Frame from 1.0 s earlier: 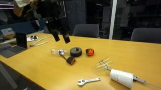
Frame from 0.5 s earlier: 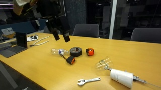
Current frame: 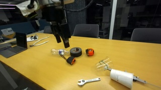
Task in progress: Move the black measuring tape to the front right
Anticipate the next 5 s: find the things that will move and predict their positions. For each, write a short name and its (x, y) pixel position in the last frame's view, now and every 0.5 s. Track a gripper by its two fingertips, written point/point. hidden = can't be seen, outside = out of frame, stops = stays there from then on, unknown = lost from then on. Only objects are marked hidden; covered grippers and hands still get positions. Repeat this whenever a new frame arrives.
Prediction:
black measuring tape: (71, 60) (71, 60) (71, 60) (71, 60) (71, 60) (71, 60) (70, 60) (72, 61) (87, 63) (106, 67) (126, 64)
clear plastic cup: (104, 64) (104, 64) (104, 64) (104, 64) (104, 64) (104, 64) (104, 64) (104, 64) (104, 64) (119, 68) (117, 67)
white paper cup: (122, 78) (122, 78) (122, 78) (122, 78) (122, 78) (122, 78) (122, 78) (122, 78) (122, 78) (134, 81) (135, 82)
gripper: (67, 47)/(60, 43) (70, 54)/(66, 47) (71, 55)/(67, 49) (72, 57)/(68, 52) (74, 59)/(68, 54) (74, 61)/(67, 56) (73, 63)/(67, 59) (74, 63)/(68, 59) (90, 66)/(83, 63) (111, 72)/(102, 67) (134, 70)/(120, 65)

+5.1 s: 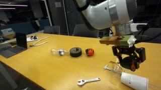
clear plastic cup: (117, 67) (110, 64) (103, 62) (96, 60) (86, 64) (76, 68) (67, 72) (64, 77) (63, 80) (64, 79) (65, 76)
gripper: (138, 69)/(123, 64) outside/(151, 68) outside outside outside outside outside outside outside/(138, 86) (123, 56)/(107, 50) (89, 40)/(76, 37)

